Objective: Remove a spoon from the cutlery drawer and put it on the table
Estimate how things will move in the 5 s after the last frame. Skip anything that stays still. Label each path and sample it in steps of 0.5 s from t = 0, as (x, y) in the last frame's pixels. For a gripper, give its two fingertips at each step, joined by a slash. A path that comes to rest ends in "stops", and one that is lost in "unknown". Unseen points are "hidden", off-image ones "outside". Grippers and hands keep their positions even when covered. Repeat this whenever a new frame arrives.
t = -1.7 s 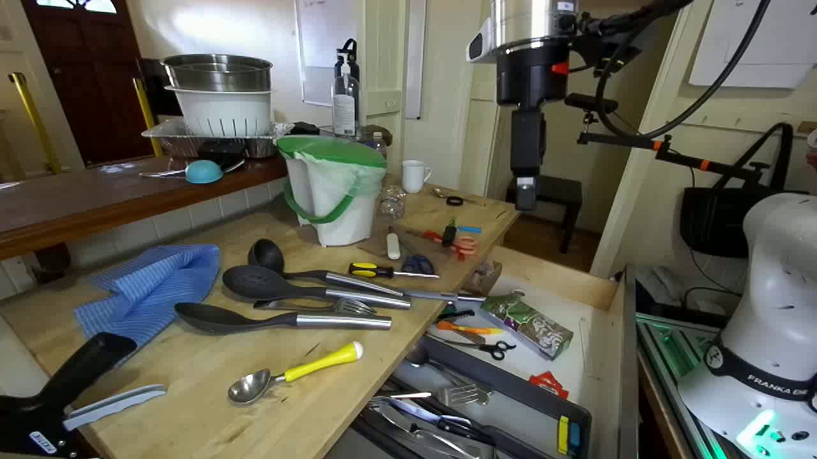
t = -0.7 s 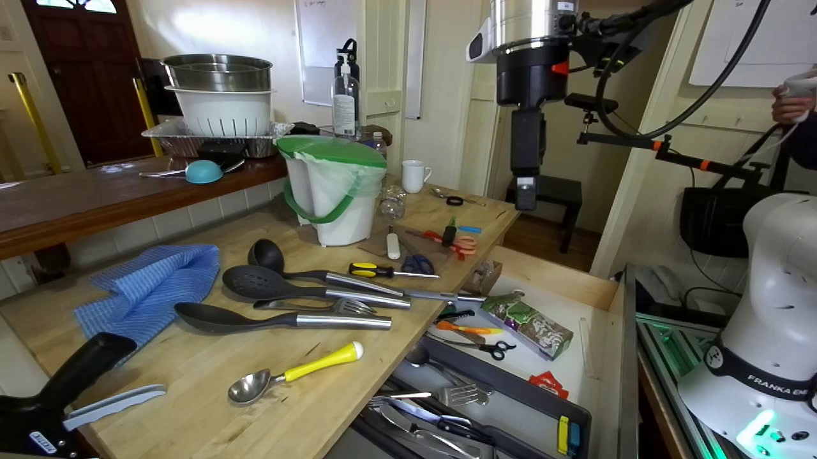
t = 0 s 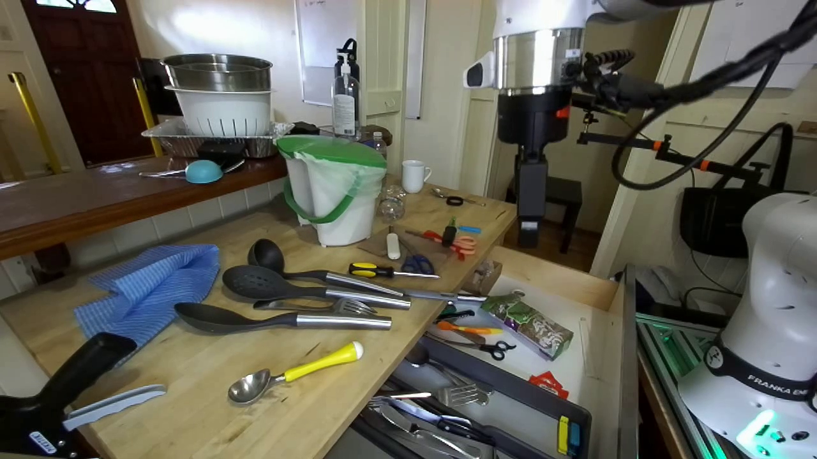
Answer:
gripper: (524, 216)/(526, 245) (514, 265)/(516, 304) (514, 264)/(516, 302) (510, 250)/(501, 290) (515, 280)/(503, 310) (519, 297)/(509, 327) (507, 308)/(498, 341) (481, 331)/(468, 365) (469, 350)/(453, 385) (456, 346)/(443, 382) (453, 353)/(436, 388)

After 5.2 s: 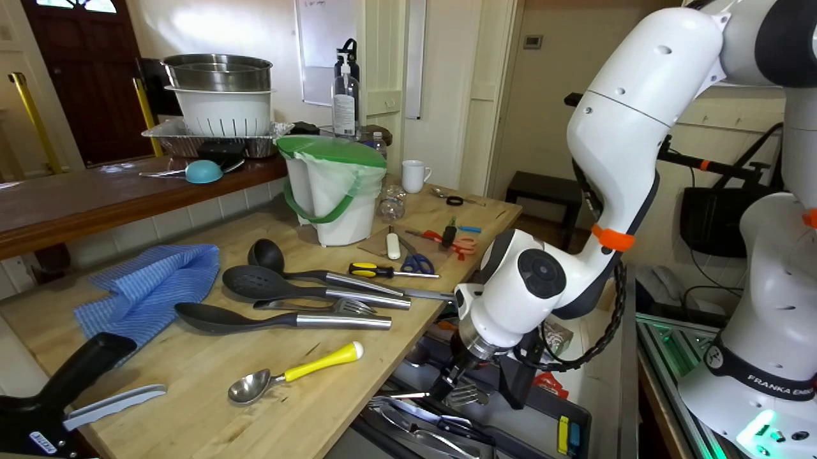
large silver serving spoon: (460, 380) (460, 380) (460, 380) (460, 380) (457, 380) (453, 380) (449, 380) (461, 388) (484, 393) (496, 361) (500, 342)
silver fork: (439, 395) (434, 394) (435, 395) (437, 395) (434, 392) (432, 389) (428, 389) (449, 396) (474, 394) (485, 367) (489, 349)
gripper: (454, 359)/(434, 392) (455, 365)/(430, 394) (457, 368)/(429, 392) (454, 370)/(439, 381) (453, 369)/(432, 386) (451, 371)/(428, 393) (439, 382)/(432, 389) (455, 396)/(455, 396) (484, 402)/(484, 402) (498, 376)/(498, 376) (504, 343)/(504, 343)

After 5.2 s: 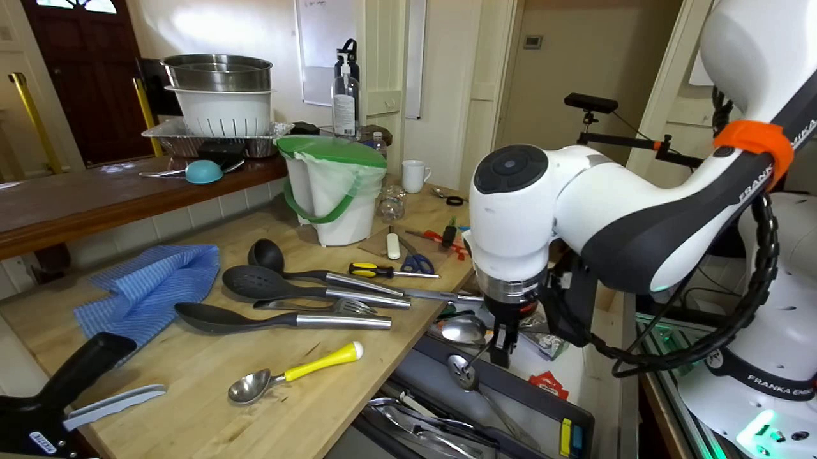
large silver serving spoon: (500, 337) (507, 304) (513, 272) (507, 271) (486, 242) (424, 219) (392, 220) (369, 227) (353, 243) (338, 262) (336, 277)
silver fork: (490, 343) (489, 314) (488, 286) (486, 285) (466, 258) (410, 234) (382, 232) (363, 234) (345, 246) (328, 260) (320, 278)
gripper: (509, 340)/(509, 340) (515, 329)/(515, 329) (508, 284)/(508, 284) (506, 282)/(506, 282) (489, 257)/(489, 257) (432, 230)/(432, 230) (378, 239)/(378, 239) (373, 242)/(373, 242) (359, 244)/(359, 244) (333, 255)/(333, 255) (342, 278)/(341, 278)

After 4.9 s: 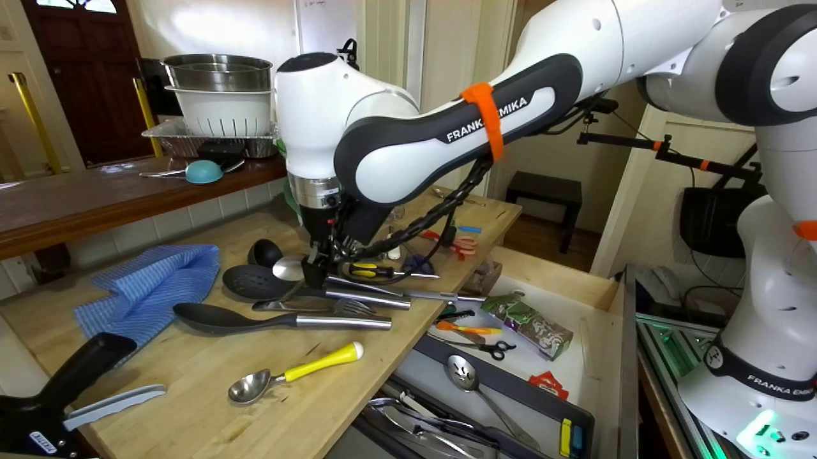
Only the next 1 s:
large silver serving spoon: (328, 275) (356, 281) (354, 283)
silver fork: (315, 270) (332, 298) (334, 298)
gripper: (336, 274)/(336, 274) (356, 273)/(347, 288) (370, 209)/(344, 242)

